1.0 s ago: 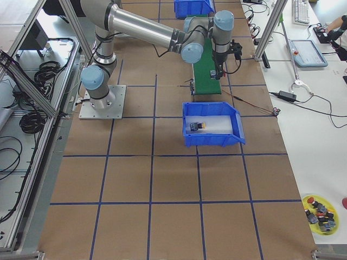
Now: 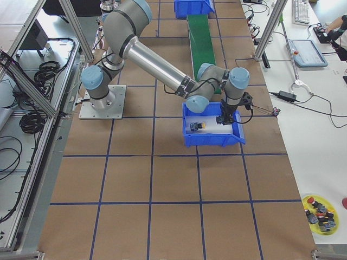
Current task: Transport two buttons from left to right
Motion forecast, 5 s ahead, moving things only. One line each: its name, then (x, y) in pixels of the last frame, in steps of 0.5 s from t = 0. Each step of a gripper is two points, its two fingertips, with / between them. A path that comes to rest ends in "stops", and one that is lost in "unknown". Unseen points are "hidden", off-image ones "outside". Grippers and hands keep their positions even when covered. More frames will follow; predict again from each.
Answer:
red-capped push button: (224, 120) (221, 122) (219, 124) (216, 126) stops
robot's right gripper: (223, 117)/(225, 124) (218, 122)/(220, 129) (217, 121)/(219, 129) (221, 113)/(225, 127) (220, 95)/(225, 109) (210, 66)/(212, 79) (199, 36)/(200, 47) (190, 33)/(191, 43) (183, 34)/(184, 45) stops

